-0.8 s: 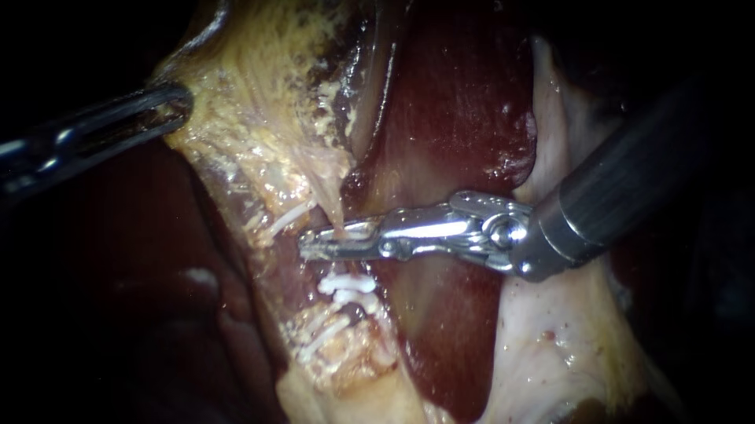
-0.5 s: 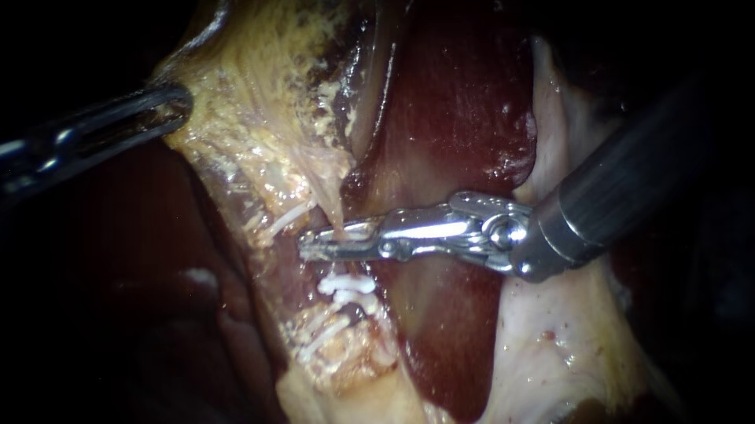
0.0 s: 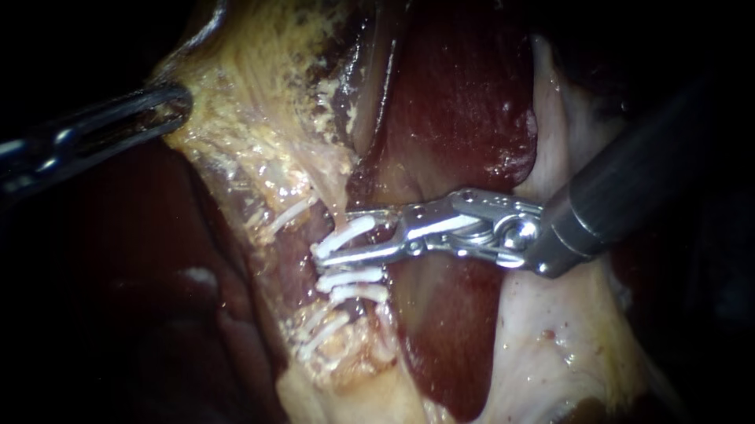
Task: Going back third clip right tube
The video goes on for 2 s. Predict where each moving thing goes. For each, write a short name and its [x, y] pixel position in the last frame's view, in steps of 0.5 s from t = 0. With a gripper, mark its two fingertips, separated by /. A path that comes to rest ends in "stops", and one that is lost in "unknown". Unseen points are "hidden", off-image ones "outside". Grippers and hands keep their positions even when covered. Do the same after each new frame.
white surgical clip: [343, 237] [335, 244] [345, 243] [355, 241] [365, 240]
yellowish gallbladder tissue: [267, 106] [267, 106] [282, 108] [298, 111] [314, 113]
left gripper: [189, 98]/[186, 115] [186, 95]/[184, 114] [212, 104]/[209, 122] [238, 113]/[234, 131] [263, 121]/[260, 139]
right gripper: [323, 217]/[319, 264] [317, 232]/[321, 287] [358, 217]/[363, 280] [399, 203]/[406, 273] [440, 188]/[448, 266]

